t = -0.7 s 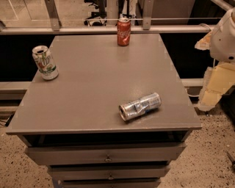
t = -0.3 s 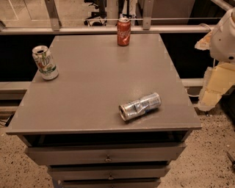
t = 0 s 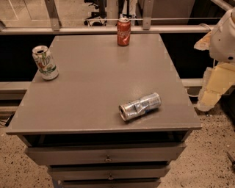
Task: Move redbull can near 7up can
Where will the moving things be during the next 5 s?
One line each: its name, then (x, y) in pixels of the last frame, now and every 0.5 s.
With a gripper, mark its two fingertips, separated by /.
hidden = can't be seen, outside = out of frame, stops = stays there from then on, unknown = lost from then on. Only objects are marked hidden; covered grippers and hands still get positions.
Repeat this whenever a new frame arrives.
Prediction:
silver Red Bull can: (140, 106) (140, 106) (140, 106) (140, 106) (140, 102) (142, 93) (150, 82) (145, 79) (140, 75) (121, 64) (101, 59)
robot gripper: (202, 109)/(196, 47) (183, 117)/(173, 60) (164, 125)/(151, 72) (151, 125)/(141, 80) (145, 116)/(140, 85) (146, 103)/(143, 84) (154, 91)/(151, 73) (149, 88)/(146, 70) (144, 84)/(141, 66) (125, 73)/(123, 56) (106, 68)/(105, 52)

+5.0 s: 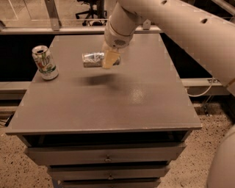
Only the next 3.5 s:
silver Red Bull can: (101, 59) (88, 59) (80, 60) (76, 62) (76, 62) (76, 64) stops
robot gripper: (106, 68)/(105, 52) (92, 67)/(92, 52) (84, 68)/(85, 53) (81, 70)/(81, 55) (80, 70)/(80, 55) (80, 75)/(81, 53) (84, 79)/(85, 49) (87, 80)/(88, 47)

